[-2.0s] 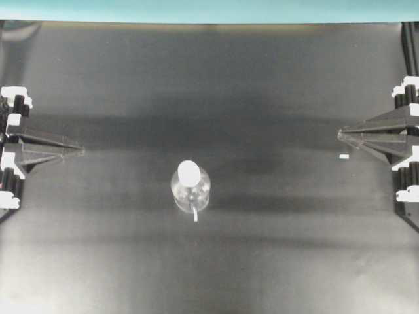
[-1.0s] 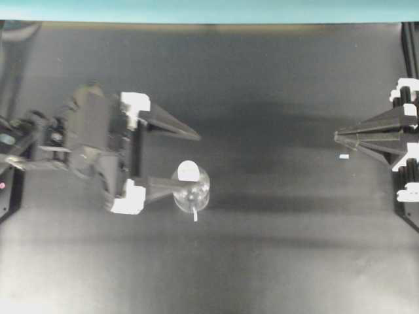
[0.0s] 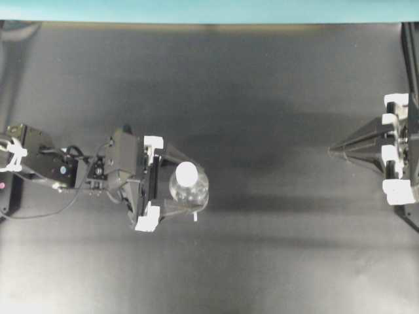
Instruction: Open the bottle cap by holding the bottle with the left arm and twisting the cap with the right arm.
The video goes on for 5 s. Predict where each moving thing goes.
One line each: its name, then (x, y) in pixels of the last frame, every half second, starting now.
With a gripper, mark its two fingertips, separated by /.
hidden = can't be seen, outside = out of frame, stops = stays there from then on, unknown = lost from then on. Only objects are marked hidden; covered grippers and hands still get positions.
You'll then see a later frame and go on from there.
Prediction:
robot's left gripper: (203, 169)/(202, 211) (195, 171)/(194, 212) (198, 178)/(197, 211) stops
robot's right gripper: (335, 155)/(336, 150) (303, 170)/(312, 133) (219, 184)/(246, 152) (173, 155)/(214, 138) (174, 184)/(211, 163) (179, 189)/(213, 165) (179, 184)/(205, 166) (194, 183)/(210, 164) (204, 179)/(200, 155) (206, 181)/(199, 157) (207, 194)/(200, 146)

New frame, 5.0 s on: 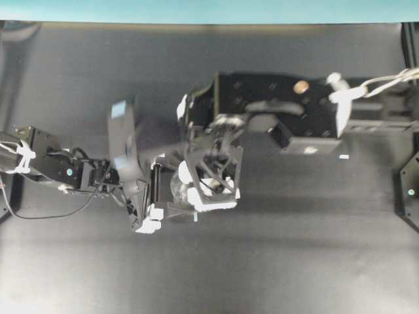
robot's right gripper: (208, 195)/(200, 147) (175, 174)/(214, 142) (172, 183)/(210, 155) (179, 181)/(203, 163) (186, 185)/(199, 163) (194, 187)/(192, 162) (203, 186)/(189, 165) (206, 187)/(192, 166) (215, 199)/(196, 155) (229, 195)/(216, 148) (242, 195)/(237, 143)

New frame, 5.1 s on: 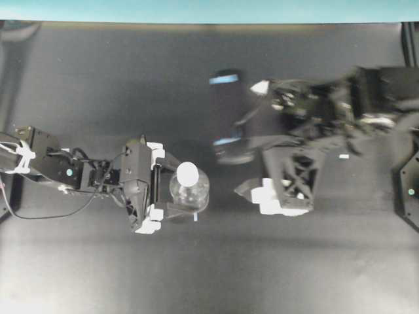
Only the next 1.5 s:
clear plastic bottle with white cap: (189, 187) (183, 189) (178, 190) (179, 189)
robot's left gripper: (196, 180)/(196, 213) (195, 177)/(194, 217) (189, 176)/(188, 217) (190, 175)/(189, 216)
robot's right gripper: (244, 195)/(240, 143) (277, 203)/(275, 151) (328, 200)/(318, 147) (347, 201)/(336, 150)

